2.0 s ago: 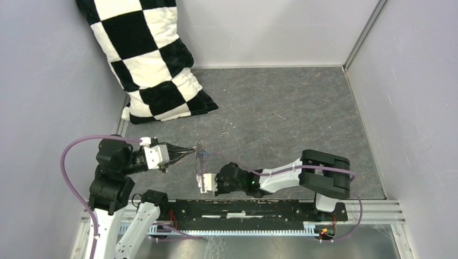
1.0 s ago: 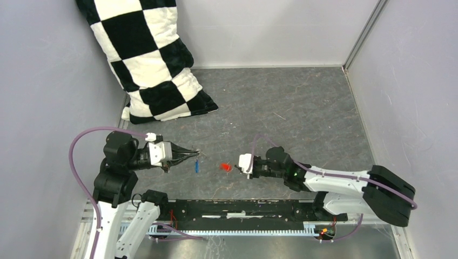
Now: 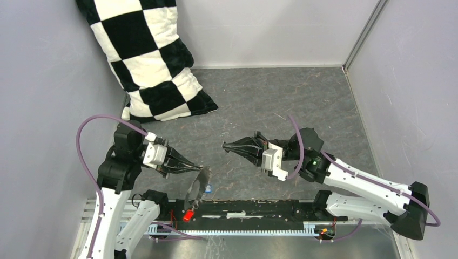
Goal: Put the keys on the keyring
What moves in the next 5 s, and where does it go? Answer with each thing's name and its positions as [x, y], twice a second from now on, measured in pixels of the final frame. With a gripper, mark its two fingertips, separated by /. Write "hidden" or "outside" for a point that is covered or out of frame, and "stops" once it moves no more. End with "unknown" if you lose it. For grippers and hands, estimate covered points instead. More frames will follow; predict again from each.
large metal keyring plate: [198, 188] [202, 185] [207, 181] [206, 181] [204, 186] [205, 183] [203, 186] [203, 188] [203, 189] [203, 186] [204, 184]
red-tagged key: [188, 215] [203, 203] [217, 191] [210, 210] [211, 202] [214, 189] [208, 205] [207, 209] [206, 212] hidden hidden
black-tagged key: [226, 149] [219, 157] [211, 166] [210, 167] [208, 166] [208, 166] [208, 167] [205, 166] [203, 166] stops
robot's right gripper: [223, 146]/[223, 146] [217, 163]/[217, 163] [212, 171]/[212, 171] [210, 167]/[210, 167] [209, 166]/[209, 166] [209, 168]/[209, 168] [208, 168]/[208, 168] [207, 169]/[207, 169] [204, 169]/[204, 169] [200, 167]/[200, 167] [198, 166]/[198, 166]

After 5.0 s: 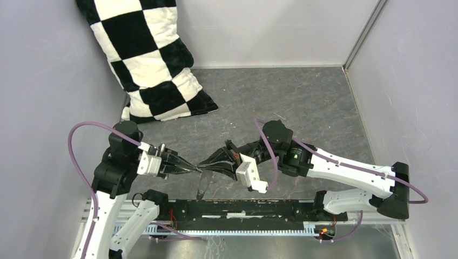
large metal keyring plate: [204, 184] [204, 187] [204, 185] [204, 183] [207, 177] [206, 177] [207, 177] [209, 175] [209, 176] [207, 178] [210, 174]
red-tagged key: hidden [211, 195] [210, 192] [209, 197] [214, 184] [212, 185] [210, 190] [214, 184] [215, 182] [213, 188] [214, 188]
blue-tagged key: hidden [213, 179] hidden [212, 174] [212, 166] stops
black-tagged key: [200, 169] [201, 169] [204, 167] [208, 162] [208, 158] [207, 158] stops
robot's left gripper: [202, 171]/[202, 171] [202, 171]/[202, 171] [202, 171]/[202, 171] [204, 166]/[204, 166] [205, 161]/[205, 161] [204, 161]/[204, 161] [204, 160]/[204, 160] [204, 160]/[204, 160] [203, 162]/[203, 162] [204, 162]/[204, 163] [200, 161]/[200, 165]
robot's right gripper: [198, 166]/[198, 166] [198, 164]/[198, 164] [203, 153]/[202, 143] [208, 147]/[206, 134] [208, 163]/[206, 153] [204, 160]/[203, 154] [204, 157]/[204, 157] [202, 156]/[202, 156] [199, 159]/[199, 158] [201, 159]/[201, 159] [206, 154]/[206, 154]

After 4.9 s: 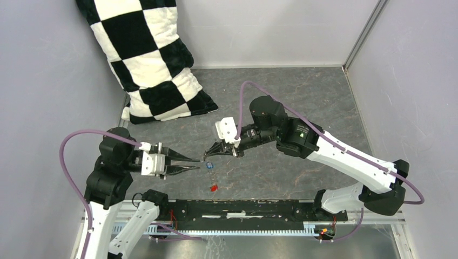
red-tagged key: [214, 188] [210, 186] [217, 181] [210, 190] [213, 182] [216, 174] [216, 186] [212, 175] [213, 179] [216, 175] [215, 176]
blue-tagged key: [210, 166] [205, 164] [214, 159] [210, 166] [209, 161] [208, 157] [206, 161] [212, 155] [211, 159] [213, 157] [216, 158]
robot's left gripper: [200, 161]/[200, 165] [202, 151]/[203, 162] [202, 149]/[203, 167] [200, 143]/[202, 154] [200, 151]/[200, 151] [196, 150]/[196, 150] [196, 156]/[196, 156] [197, 161]/[198, 167] [193, 148]/[195, 156] [200, 140]/[202, 147] [201, 152]/[201, 156]

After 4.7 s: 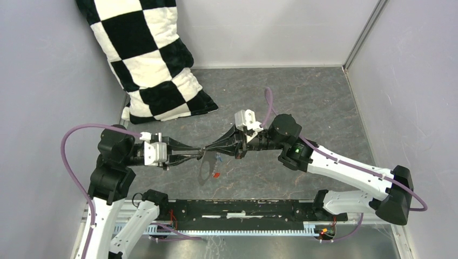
red-tagged key: [216, 175] [215, 176] [210, 183] [209, 182] [211, 180] [211, 182] [209, 177] [207, 174] [206, 175] [217, 185] [204, 181]
blue-tagged key: [219, 158] [214, 158] [207, 160] [207, 163] [208, 163] [208, 162] [207, 161] [206, 161] [204, 160] [207, 163] [213, 164]
robot's left gripper: [201, 149]/[201, 153] [200, 147]/[201, 152] [201, 152]/[201, 157] [201, 156]/[201, 156] [201, 157]/[201, 157] [202, 154]/[202, 154] [201, 154]/[201, 154] [199, 149]/[199, 162] [197, 149]/[198, 157] stops
robot's right gripper: [206, 147]/[206, 147] [206, 147]/[206, 147] [202, 149]/[202, 149] [201, 153]/[201, 153] [201, 142]/[201, 131] [203, 157]/[201, 150] [200, 152]/[200, 152] [205, 152]/[205, 152] [202, 151]/[202, 151] stops

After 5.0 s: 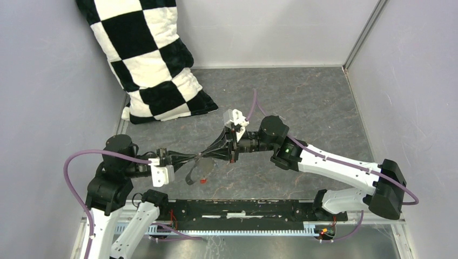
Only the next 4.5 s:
large metal keyring plate: [200, 170] [200, 171] [201, 172] [213, 159] [228, 154] [230, 163] [215, 183] stops
red-tagged key: [203, 181] [205, 178] [209, 182] [212, 176] hidden hidden [231, 160] stops
blue-tagged key: [214, 164] [205, 161] [211, 164] [217, 154] hidden hidden [204, 171] stops
black-tagged key: [198, 157] [197, 156] [198, 155] [209, 150] [220, 151] [226, 154] hidden hidden hidden hidden
robot's left gripper: [196, 156]/[196, 156] [196, 158]/[196, 158] [197, 159]/[197, 159] [195, 144]/[198, 172] [195, 130]/[203, 152] [183, 115]/[199, 128] [177, 121]/[194, 130] [169, 124]/[186, 129] [167, 127]/[183, 129] [165, 124]/[182, 125]
robot's right gripper: [201, 154]/[201, 154] [200, 151]/[200, 151] [199, 151]/[199, 151] [211, 139]/[211, 139] [240, 130]/[240, 130] [226, 145]/[227, 144] [243, 137]/[247, 133] [299, 131]/[320, 130] [317, 135]/[338, 139] [312, 127]/[333, 130]

